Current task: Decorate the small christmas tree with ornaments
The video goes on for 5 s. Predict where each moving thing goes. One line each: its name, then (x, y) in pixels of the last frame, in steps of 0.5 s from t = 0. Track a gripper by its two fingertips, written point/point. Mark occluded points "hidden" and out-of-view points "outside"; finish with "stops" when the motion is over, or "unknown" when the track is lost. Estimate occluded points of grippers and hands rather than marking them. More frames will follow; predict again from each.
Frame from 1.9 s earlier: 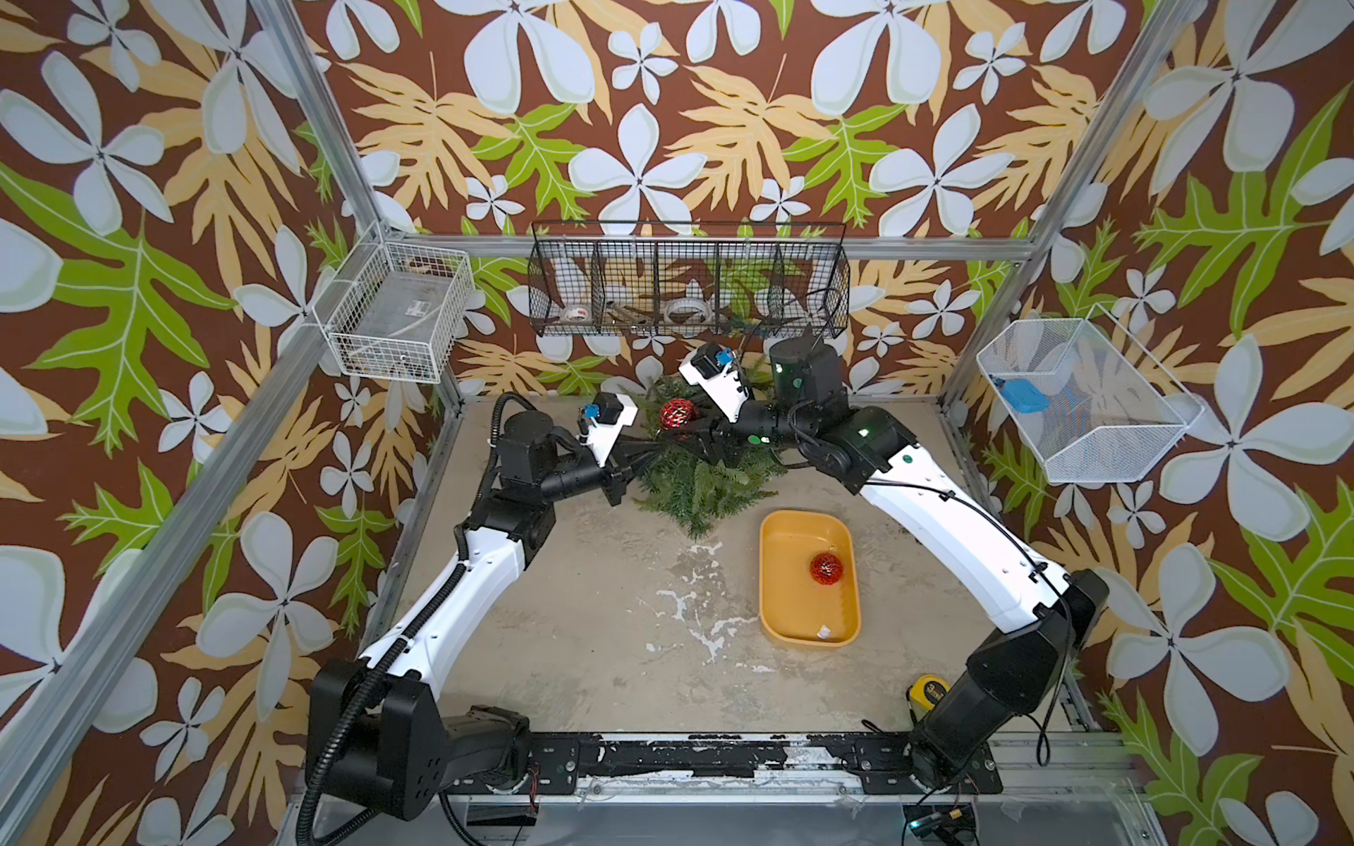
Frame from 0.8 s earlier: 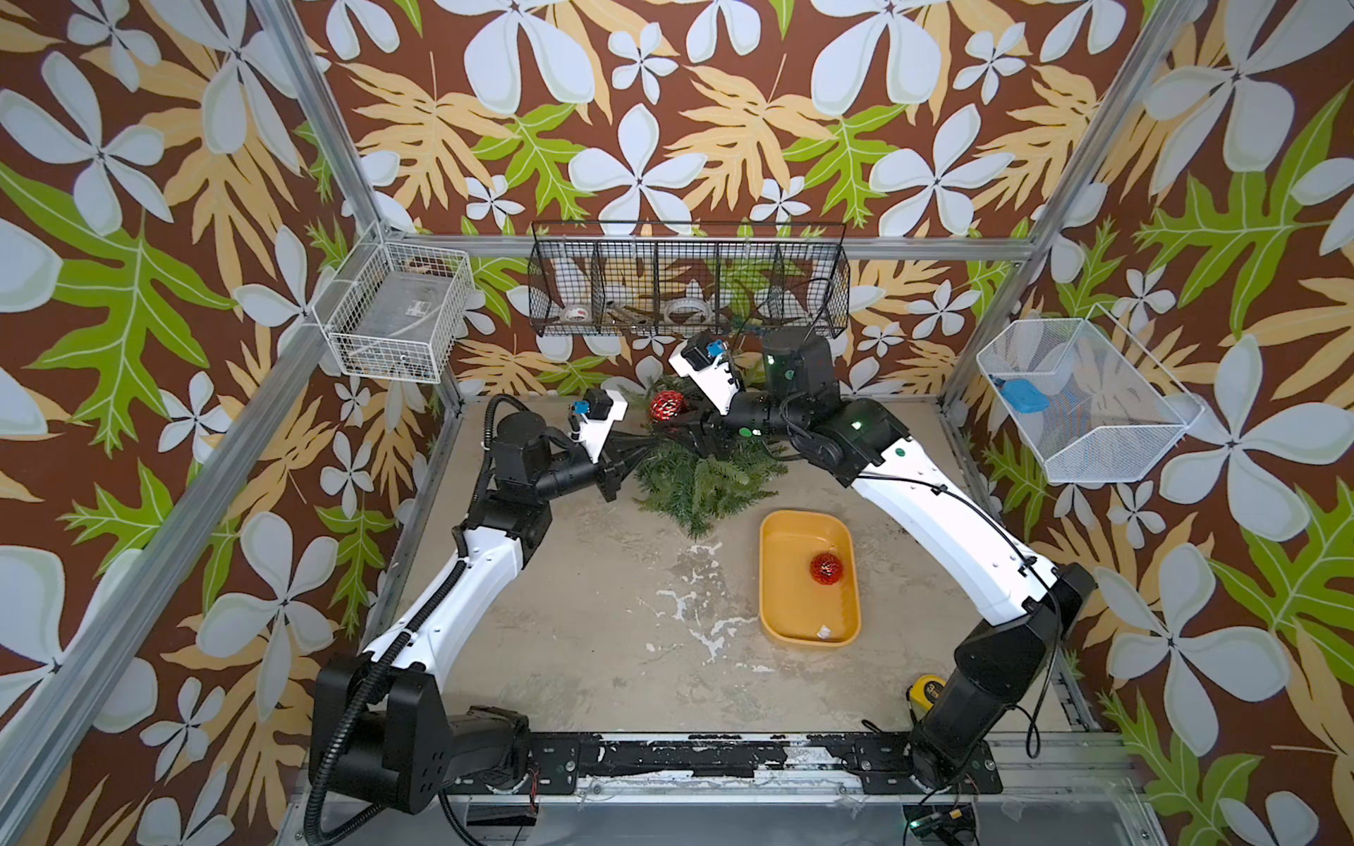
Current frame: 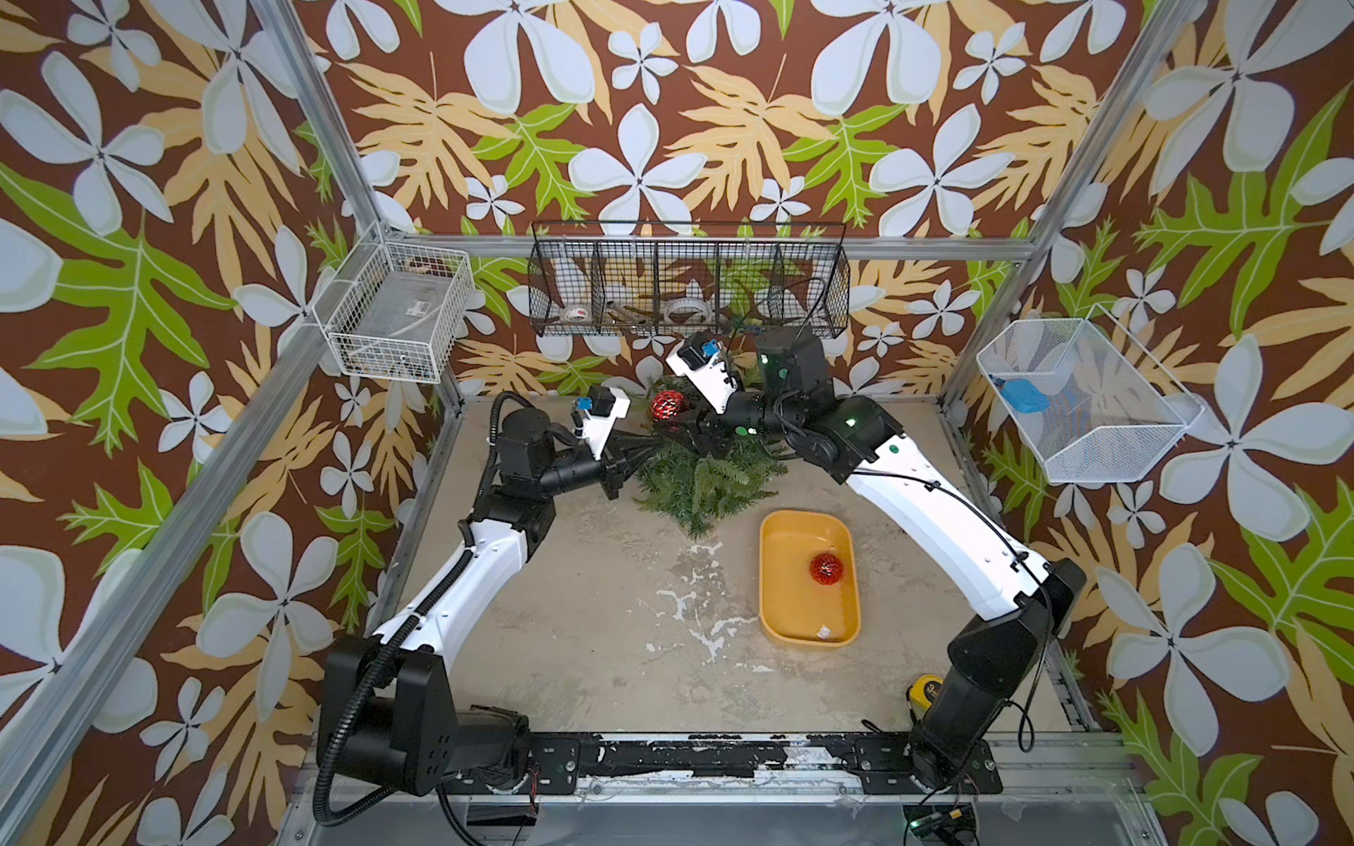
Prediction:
red patterned ball ornament: (664, 404) (669, 406) (671, 407) (675, 407) (679, 408) (686, 413) (690, 408) (692, 407) (694, 441) (686, 456) (683, 459)
robot's right gripper: (655, 426)/(671, 401) (658, 429)/(673, 404) (659, 427)/(675, 402) (665, 427)/(682, 401) (667, 429)/(683, 403) (673, 434)/(691, 408) (673, 428)/(692, 404) (679, 422)/(698, 397) (681, 447)/(702, 419) (681, 447)/(707, 414) (738, 439)/(770, 413)

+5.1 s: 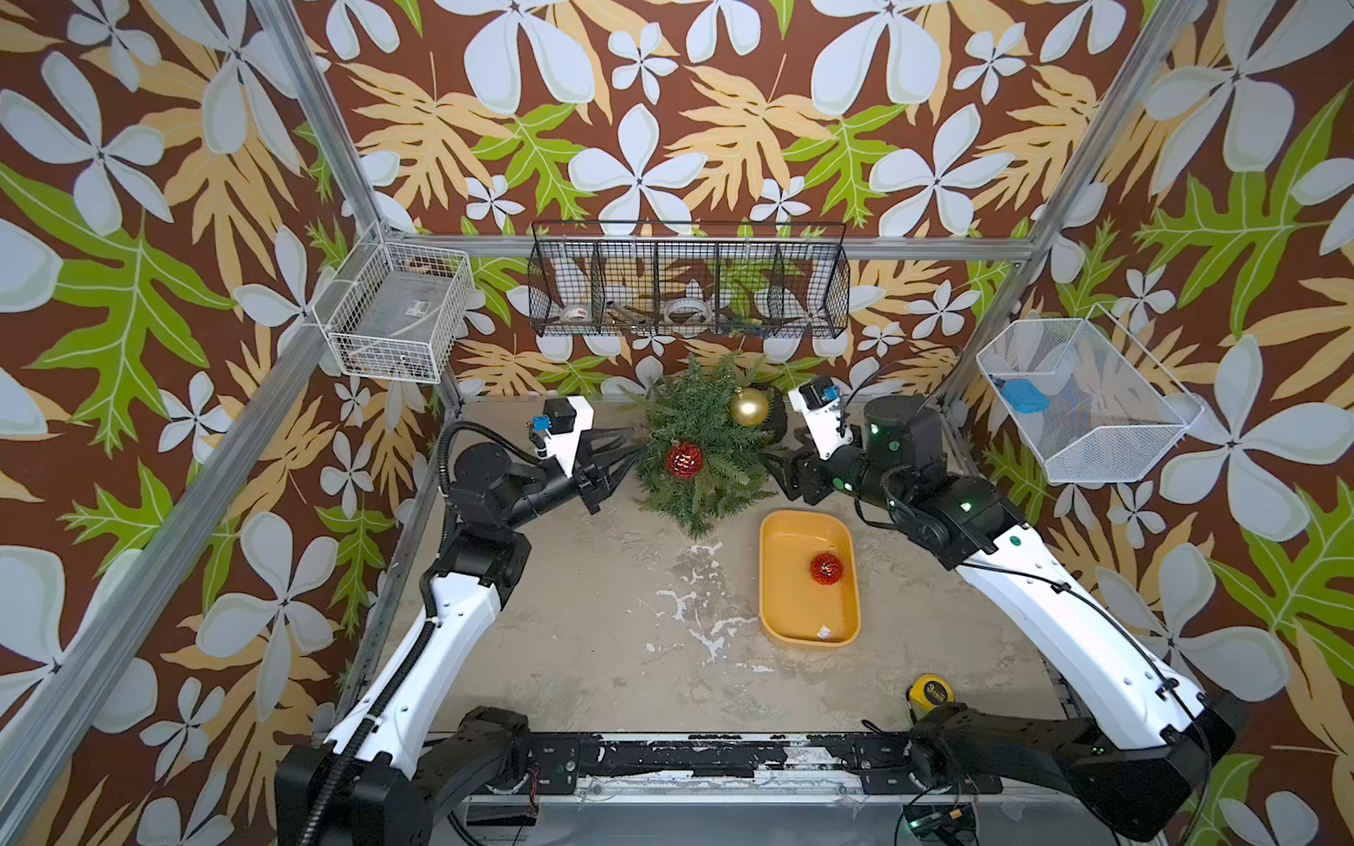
red patterned ball ornament: (825, 567) (825, 567) (825, 567) hidden hidden hidden (812, 507) (799, 506) (800, 486) (793, 479) (791, 479)
robot's left gripper: (632, 431)/(644, 446) (622, 479)/(635, 493) (620, 480)/(633, 494) (620, 480)/(633, 494) (620, 480)/(633, 494) (621, 481)/(634, 494) (630, 492)/(640, 509) (651, 505)/(659, 527) stops
robot's right gripper: (761, 456)/(795, 434) (795, 538)/(829, 529) (806, 564)/(841, 551) (810, 576)/(842, 563) (811, 576)/(842, 563) (808, 545)/(837, 537) (796, 506)/(821, 499) (781, 522)/(797, 507) (793, 492)/(800, 481) (784, 482)/(791, 475) (783, 482)/(790, 475)

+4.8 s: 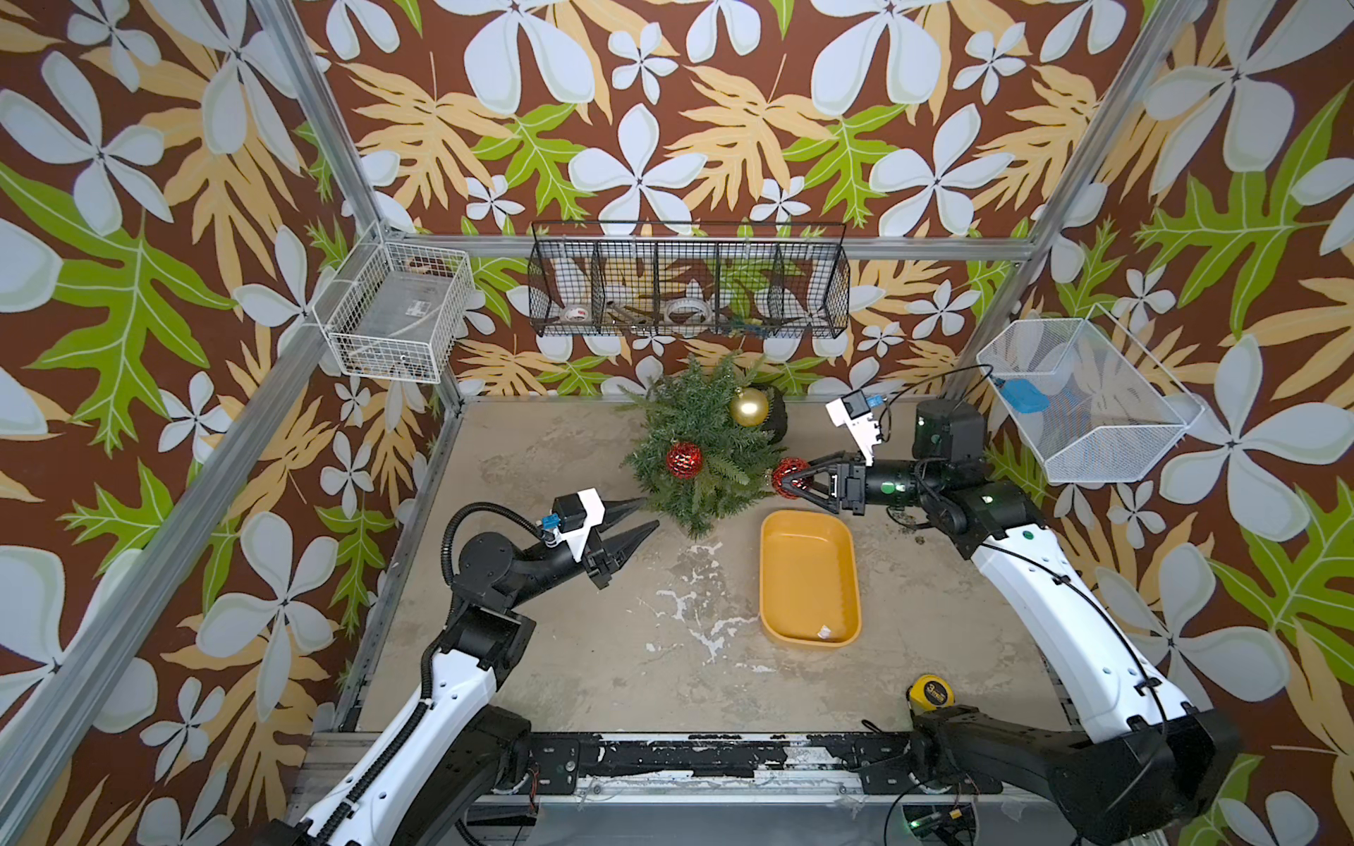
robot's left gripper: (646, 500)/(657, 521) (646, 501)/(657, 522) (646, 501)/(657, 521) (646, 501)/(657, 522) (645, 501)/(656, 522) (645, 501)/(656, 522) (645, 500)/(656, 521) (668, 505)/(678, 524) (734, 515)/(746, 532) (732, 479)/(750, 494) (732, 466)/(756, 482)

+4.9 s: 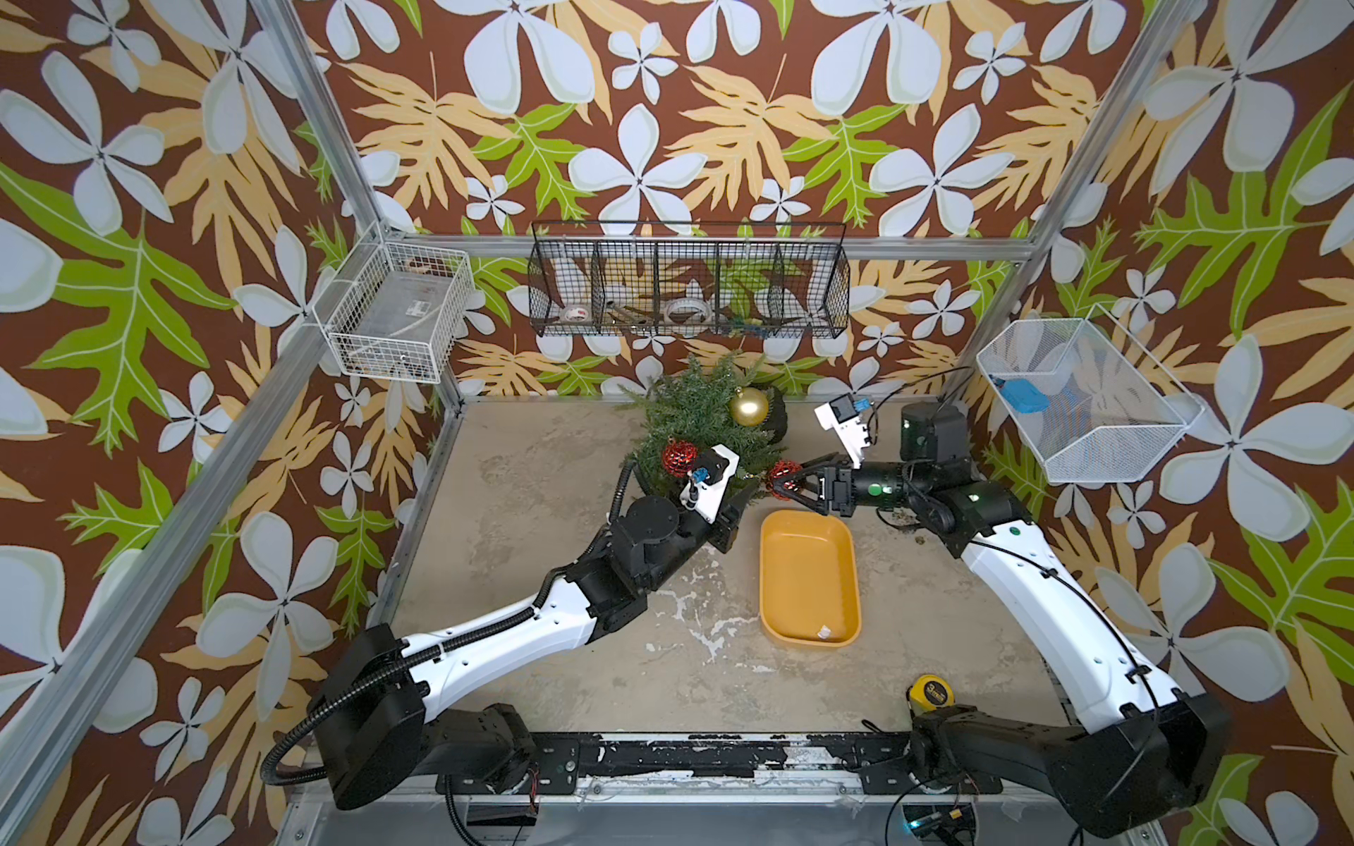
robot's left gripper: (733, 467)/(755, 482) (737, 475)/(746, 481) (745, 482)/(751, 486) (758, 482)/(768, 493) (762, 488)/(763, 489) (754, 488)/(755, 489) (751, 487)/(752, 488) (759, 500)/(760, 501) (751, 493)/(753, 494) stops

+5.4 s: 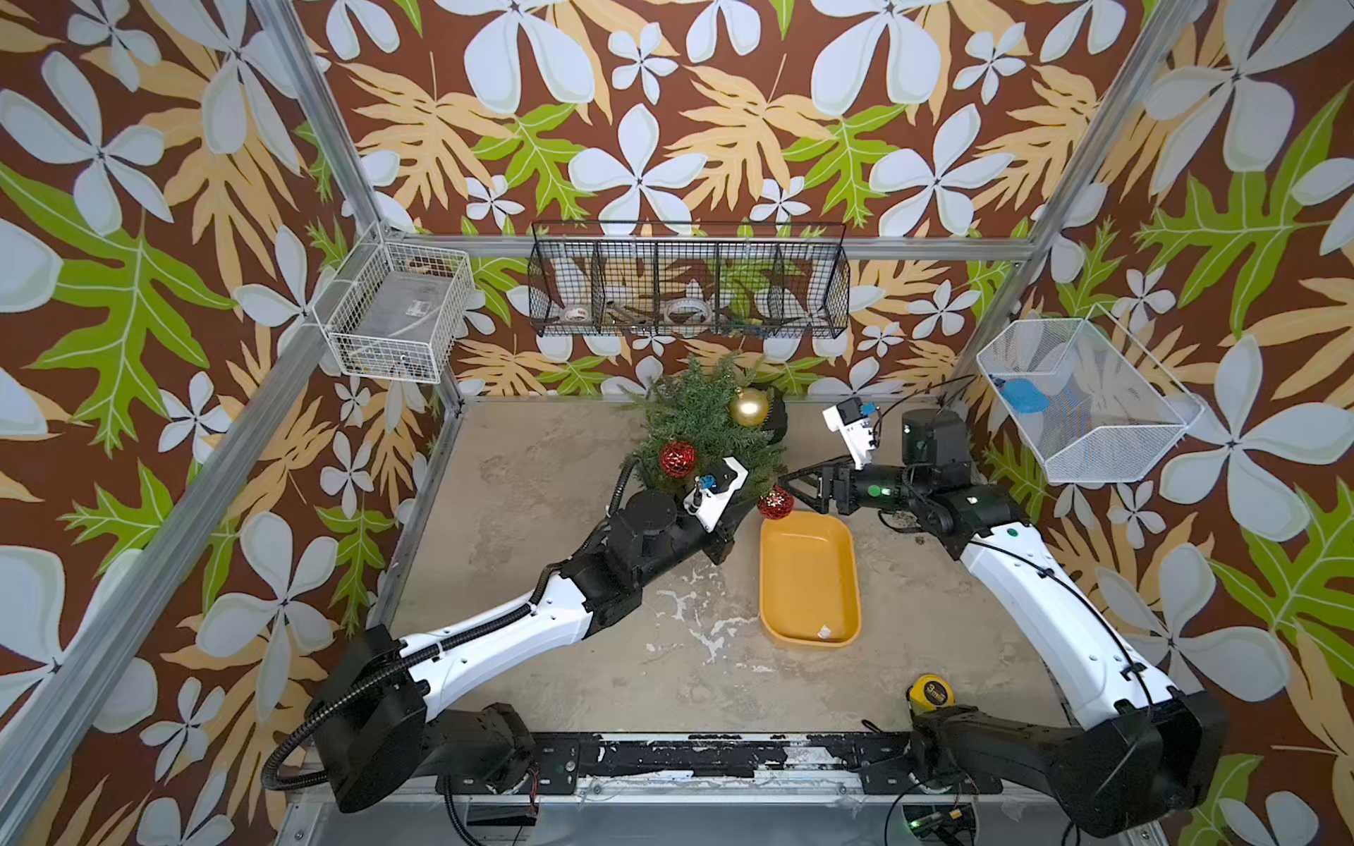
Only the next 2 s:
robot's left gripper: (744, 487)/(756, 499) (660, 496)/(701, 520) (539, 538)/(596, 538) (489, 541)/(545, 529) (514, 517)/(568, 515)
robot's right gripper: (780, 481)/(799, 474) (833, 480)/(885, 481) (871, 526)/(925, 534) (870, 516)/(925, 523) (870, 513)/(925, 520)

